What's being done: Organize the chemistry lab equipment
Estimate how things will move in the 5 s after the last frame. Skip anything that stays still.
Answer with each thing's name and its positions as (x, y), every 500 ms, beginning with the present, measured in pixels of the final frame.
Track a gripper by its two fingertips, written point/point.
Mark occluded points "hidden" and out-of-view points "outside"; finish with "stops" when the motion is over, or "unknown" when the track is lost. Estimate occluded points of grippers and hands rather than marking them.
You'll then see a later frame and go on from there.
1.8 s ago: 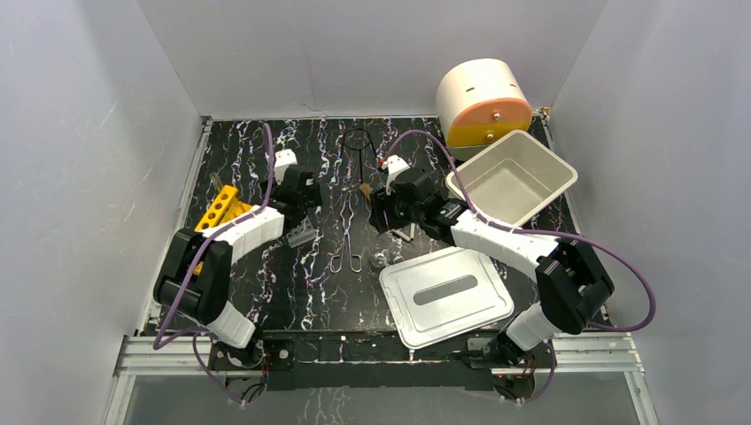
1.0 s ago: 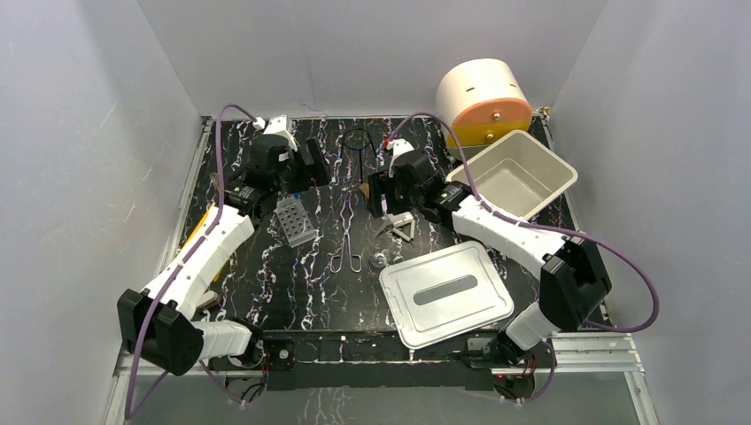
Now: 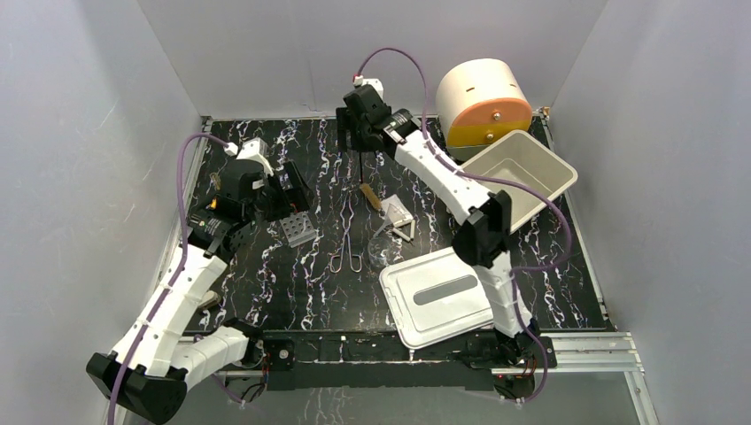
black wire tripod stand: (358, 150) (352, 150) (349, 149) (349, 149) (349, 149) (352, 150) (353, 152) (359, 140) (385, 84) (451, 104) (495, 146)
robot's left gripper: (280, 203)/(313, 193) (280, 203)/(314, 190) (282, 199)/(315, 186) (281, 200)/(315, 187) (281, 201)/(314, 187) (280, 202)/(314, 187) (281, 204)/(314, 189) (280, 203)/(313, 189) (283, 197)/(316, 183) (300, 197)/(331, 184) (305, 198)/(335, 184)
robot's right gripper: (345, 145)/(375, 144) (369, 139)/(392, 137) (365, 142)/(386, 140) (352, 120)/(373, 118) (357, 137)/(373, 136) (362, 136)/(371, 135) (365, 140)/(365, 140) (366, 131)/(367, 131) (407, 65)/(408, 65) (492, 98)/(493, 98) (515, 148)/(516, 148)

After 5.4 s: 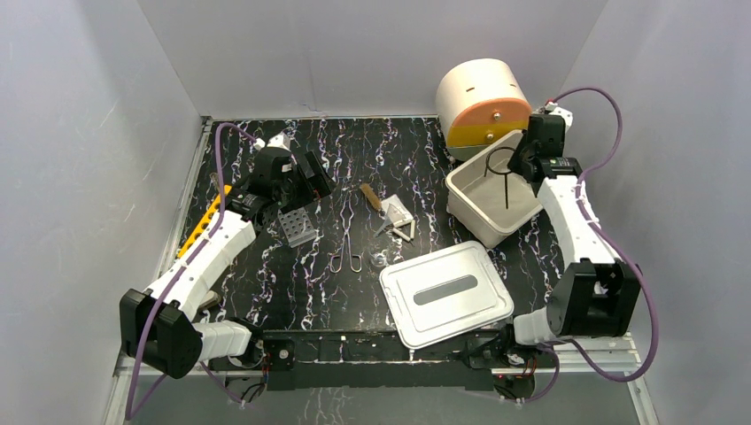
black wire tripod stand: (502, 171) (504, 174) (504, 180) (502, 185) (499, 189) (496, 193) (494, 187) (493, 174) (493, 160) (481, 164) (471, 166)
robot's left gripper: (305, 198)/(335, 184) (304, 200)/(335, 186) (304, 199)/(335, 188) (303, 198)/(335, 187) (303, 198)/(334, 187) (305, 199)/(336, 188) (320, 189)/(349, 179) (360, 172)/(386, 164) (399, 163)/(422, 164) (444, 177)/(460, 182) (455, 178)/(456, 178)
robot's right gripper: (517, 163)/(518, 163) (519, 165)/(520, 166) (512, 163)/(527, 172) (521, 148)/(543, 161) (489, 172)/(511, 181) (488, 185)/(502, 195) (492, 187)/(492, 187) (509, 163)/(509, 163) (516, 136)/(516, 136) (490, 148)/(490, 148) (487, 152)/(487, 152)

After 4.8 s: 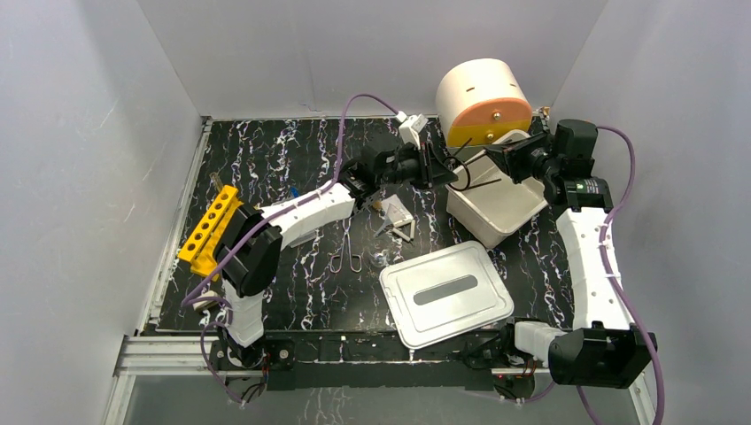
black wire tripod stand: (472, 169) (471, 161) (471, 164) (470, 165) (477, 158) (493, 155) (493, 173) (496, 181) (503, 177) stops
robot's left gripper: (455, 176)/(457, 176) (453, 167)/(455, 167) (456, 170)/(457, 170) (457, 170)/(458, 169) (447, 168)/(467, 167) (424, 159)/(448, 162) (391, 179)/(418, 182) (379, 180)/(407, 182) (376, 183)/(404, 184) (375, 183)/(403, 184) (368, 185)/(397, 185)
robot's right gripper: (487, 150)/(487, 150) (480, 151)/(494, 169) (473, 158)/(489, 169) (467, 165)/(469, 166) (483, 151)/(483, 151) (510, 158)/(510, 158) (502, 179)/(502, 179) (505, 183)/(505, 183) (511, 176)/(511, 178) (507, 168)/(514, 189) (513, 162)/(530, 185)

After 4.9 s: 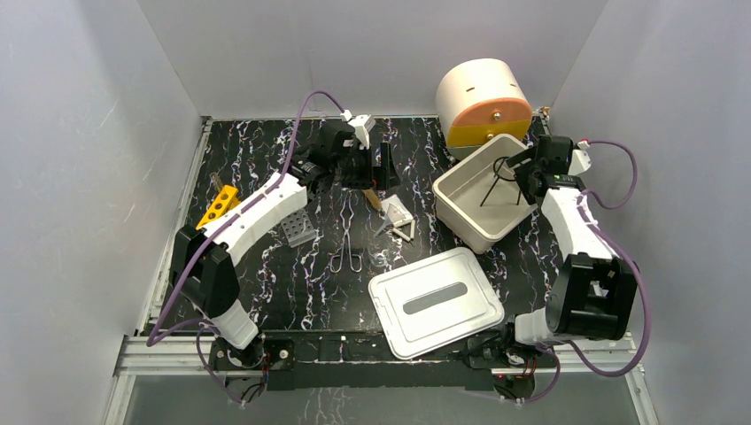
clear funnel: (390, 220) (390, 220) (390, 220) (390, 220) (390, 220) (390, 216) (400, 193) (439, 161) (475, 191) (472, 202) (472, 201)
robot's left gripper: (372, 181)/(400, 182) (359, 194)/(389, 193) (351, 212)/(376, 210) (337, 211)/(359, 205) stops
robot's right gripper: (512, 165)/(524, 188) (487, 162)/(509, 178) (415, 184)/(440, 186) (386, 196)/(404, 193) (383, 209)/(394, 207) (385, 204)/(385, 204) (395, 170)/(395, 170) (465, 148)/(465, 148) (473, 184)/(473, 184) (464, 195)/(464, 195) (461, 195)/(462, 195)

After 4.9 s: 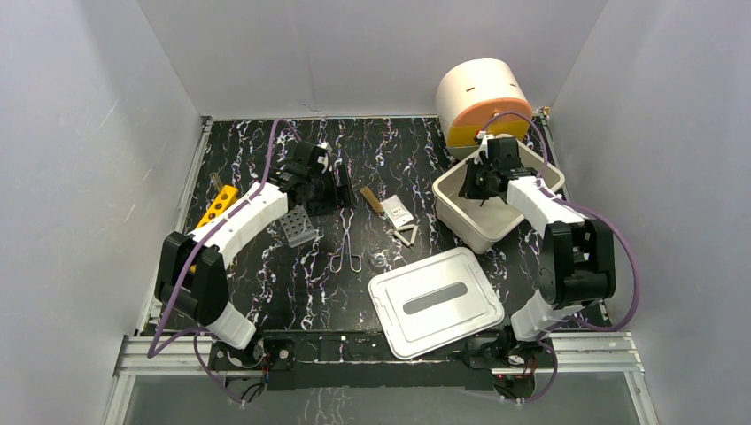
metal crucible tongs: (346, 234) (346, 234) (346, 234) (346, 234) (346, 234) (344, 233) (342, 227) (339, 203) (349, 182) (352, 180) (357, 178)
robot's left gripper: (333, 212)/(357, 206) (333, 210)/(357, 204) (331, 211)/(353, 206) (333, 232)/(354, 230) (339, 229)/(351, 228) (343, 228)/(348, 228) (342, 209)/(347, 209) (340, 192)/(345, 191) (350, 182)/(354, 181) (354, 183)/(359, 182) (344, 173)/(369, 162)
robot's right gripper: (462, 194)/(462, 194) (461, 191)/(471, 191) (469, 163)/(486, 165) (464, 154)/(480, 157) (461, 149)/(476, 152) (456, 148)/(470, 151) (406, 169)/(418, 169) (374, 192)/(389, 188) (354, 202)/(368, 196) (356, 198)/(360, 196) (356, 191)/(356, 191)

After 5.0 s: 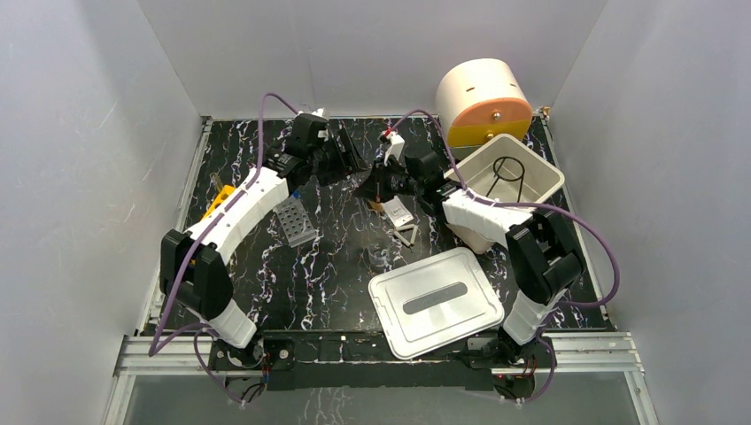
metal crucible tongs: (358, 178) (393, 152) (480, 158) (494, 182) (502, 205) (504, 208) (506, 212) (507, 214) (507, 214) (507, 214) hidden
robot's left gripper: (346, 176)/(366, 167) (340, 146)/(370, 137) (337, 156)/(368, 150) (336, 163)/(367, 157) (336, 164)/(367, 158) (336, 164)/(366, 157) (336, 164)/(367, 158) (334, 164)/(365, 158) (306, 165)/(340, 155) (278, 164)/(310, 151) (277, 163)/(310, 150)
robot's right gripper: (355, 191)/(355, 191) (392, 158)/(392, 158) (489, 150)/(489, 150) (515, 186)/(515, 186) (505, 207)/(505, 207) (499, 214)/(499, 214) (494, 210)/(501, 216) (492, 173)/(509, 184) (396, 163)/(418, 159) (374, 207)/(388, 202) (380, 215)/(387, 212)

